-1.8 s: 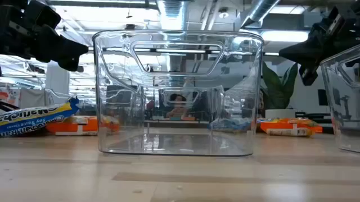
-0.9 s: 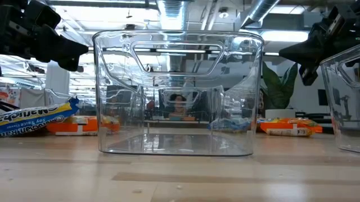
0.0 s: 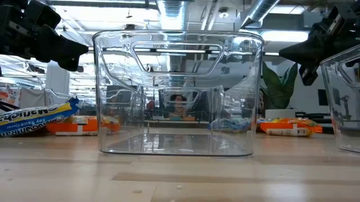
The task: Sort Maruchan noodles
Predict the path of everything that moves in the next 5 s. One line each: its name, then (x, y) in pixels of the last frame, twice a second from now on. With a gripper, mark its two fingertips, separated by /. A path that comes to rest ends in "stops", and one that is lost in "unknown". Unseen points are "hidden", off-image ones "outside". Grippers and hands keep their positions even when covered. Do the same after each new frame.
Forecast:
blue ramen packet: (35, 118) (35, 118) (35, 118) (35, 118) (35, 118) (35, 118) (35, 118) (35, 118) (36, 118) (40, 117) (47, 115)
orange ramen packet: (82, 126) (82, 126) (82, 126) (82, 126) (82, 126) (82, 126) (82, 126) (82, 126) (83, 126) (86, 126) (90, 126)
robot's left gripper: (85, 51)/(85, 51) (85, 51)/(85, 51) (85, 51)/(85, 51) (85, 51)/(85, 51) (85, 51)/(85, 51) (85, 50)/(85, 50) (89, 28)/(89, 28) (86, 67)/(75, 60) (76, 107)/(60, 107) (68, 118)/(61, 119) (79, 86)/(79, 86)

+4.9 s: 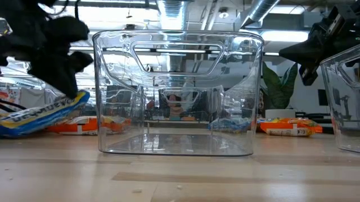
blue ramen packet: (43, 116) (63, 111) (83, 106) (102, 101) (87, 104) (84, 105) (84, 105) (84, 105) (83, 105) (91, 91) (102, 71)
orange ramen packet: (89, 126) (95, 126) (101, 126) (107, 126) (105, 126) (105, 126) (105, 126) (105, 126) (105, 126) (101, 126) (96, 126)
robot's left gripper: (76, 93)/(76, 93) (94, 52)/(94, 52) (114, 22)/(114, 22) (111, 31)/(111, 31) (97, 54)/(94, 52) (93, 72)/(84, 77) (96, 78)/(93, 78) (95, 85)/(95, 81) (93, 94)/(93, 91) (99, 79)/(99, 78) (116, 25)/(116, 25)

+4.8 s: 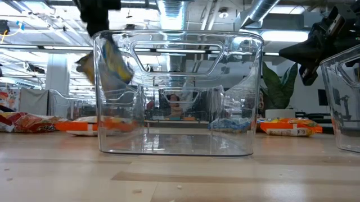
blue ramen packet: (105, 68) (98, 74) (90, 80) hidden hidden hidden hidden hidden hidden hidden hidden
blue ramen packet: (232, 125) (232, 125) (232, 125) (232, 125) (232, 125) (232, 125) (232, 125) (231, 124) (230, 120) (228, 116) (219, 109)
robot's left gripper: (113, 41)/(113, 41) (111, 41)/(111, 41) (98, 61)/(98, 61) (107, 48)/(109, 47) (121, 30)/(118, 23) (115, 20)/(108, 10) (117, 20)/(111, 12) (116, 30)/(112, 23) (116, 31)/(112, 23) (114, 24)/(109, 16) (105, 23)/(101, 16)
robot's right gripper: (281, 53)/(281, 54) (281, 53)/(281, 54) (281, 53)/(281, 54) (281, 53)/(281, 54) (281, 53)/(281, 55) (277, 41)/(277, 43) (261, 34)/(261, 37) (236, 91)/(241, 93) (233, 123)/(235, 119) (236, 125)/(236, 125) (219, 80)/(219, 80)

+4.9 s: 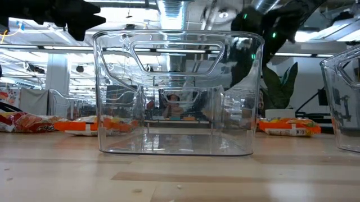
blue ramen packet: (226, 113) (192, 95) (157, 78) (126, 71) (110, 100) (107, 101) stops
orange ramen packet: (290, 127) (290, 127) (290, 127) (290, 127) (290, 127) (290, 127) (290, 127) (290, 127) (291, 127) (297, 124) (305, 115)
clear plastic bin: (178, 93) (178, 93) (178, 93) (178, 93) (178, 93) (178, 93) (178, 93) (178, 93) (178, 93) (181, 93) (193, 94)
robot's left gripper: (105, 21)/(100, 13) (105, 28)/(103, 21) (105, 27)/(103, 20) outside (91, 1)/outside (93, 7)/outside (93, 11)/(85, 2) (93, 12)/(86, 3) stops
robot's right gripper: (224, 92)/(224, 92) (200, 45)/(200, 45) (154, 35)/(154, 35) (130, 53)/(130, 53) (131, 44)/(136, 48) (181, 39)/(185, 44) (227, 80)/(229, 81) (268, 110)/(269, 109) (285, 123)/(285, 119) (297, 139)/(296, 134) (294, 109)/(294, 109)

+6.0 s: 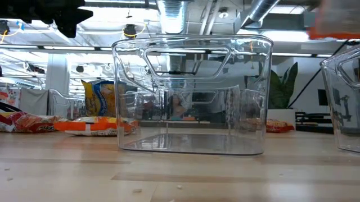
orange ramen packet: (341, 17) (359, 126) stops
red ramen packet: (267, 125) (267, 125) (267, 125) (267, 125) (267, 125) (268, 125) (256, 109) (234, 82) (211, 44) (194, 38) (186, 103)
clear plastic bin: (193, 94) (193, 94) (193, 94) (193, 94) (193, 94) (193, 94) (187, 92) (177, 89) (172, 88) stops
robot's right gripper: outside outside (274, 24)/(275, 26) (269, 97)/(278, 94) (254, 118)/(265, 116) (258, 129)/(267, 125) (255, 122)/(255, 122) (245, 82)/(245, 82) (218, 17)/(218, 17) (206, 6)/(206, 7) (196, 23)/(198, 31)

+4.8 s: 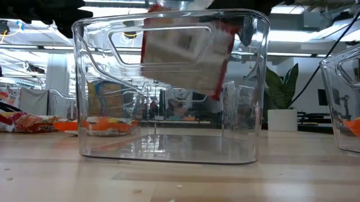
orange ramen packet: (96, 126) (96, 126) (96, 126) (96, 126) (99, 125) (103, 124) (103, 125) (103, 125) (103, 125) (108, 122) (109, 120)
red ramen packet: (188, 54) (184, 128) stops
robot's left gripper: (92, 15)/(85, 6) (93, 22)/(87, 13) (94, 77)/(85, 71) (95, 113)/(84, 112) (95, 124)/(87, 126) (88, 112)/(88, 112) (111, 60)/(111, 60) (102, 89)/(97, 90) (95, 111)/(76, 122) (110, 123)/(96, 139) (110, 127)/(110, 127)
robot's right gripper: (200, 21)/(201, 25) (192, 15)/(195, 27) (190, 18)/(196, 29) (190, 22)/(195, 32) (190, 24)/(196, 33) (190, 24)/(196, 34) (190, 23)/(195, 33) (190, 22)/(195, 33) (191, 24)/(196, 35) stops

